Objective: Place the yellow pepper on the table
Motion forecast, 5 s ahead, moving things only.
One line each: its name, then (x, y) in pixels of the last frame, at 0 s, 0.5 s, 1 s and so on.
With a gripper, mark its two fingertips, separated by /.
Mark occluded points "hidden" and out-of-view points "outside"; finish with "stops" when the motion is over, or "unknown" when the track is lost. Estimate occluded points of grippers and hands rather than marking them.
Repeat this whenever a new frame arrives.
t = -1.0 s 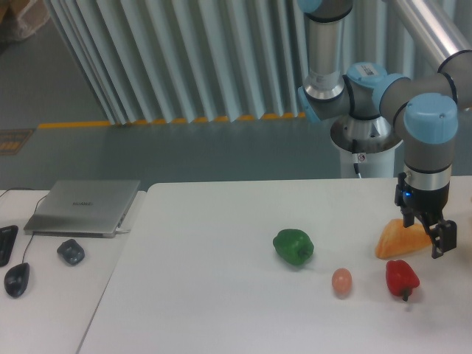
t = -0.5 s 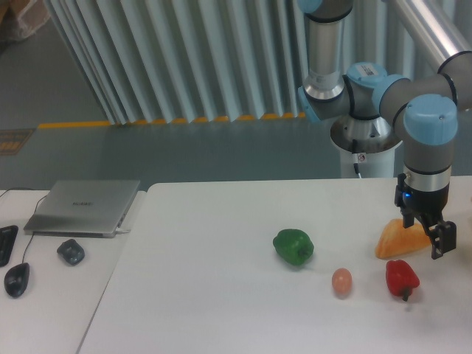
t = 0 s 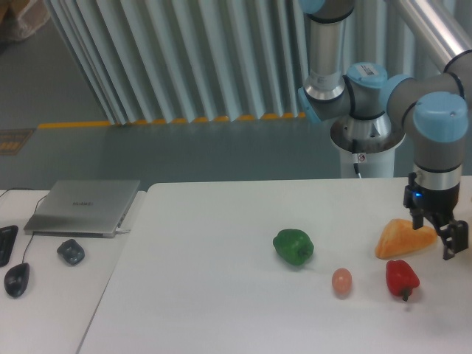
gripper: (448, 255)/(418, 228) outside outside outside outside outside outside outside outside outside outside

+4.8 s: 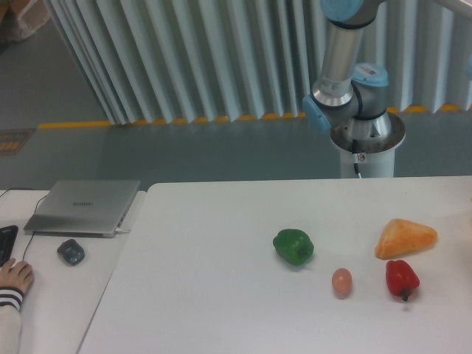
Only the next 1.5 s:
yellow bell pepper: hidden (439, 240) (395, 251) (363, 252)
gripper: outside (442, 243)/(433, 229) (393, 259)/(381, 247) (370, 252)/(361, 241)

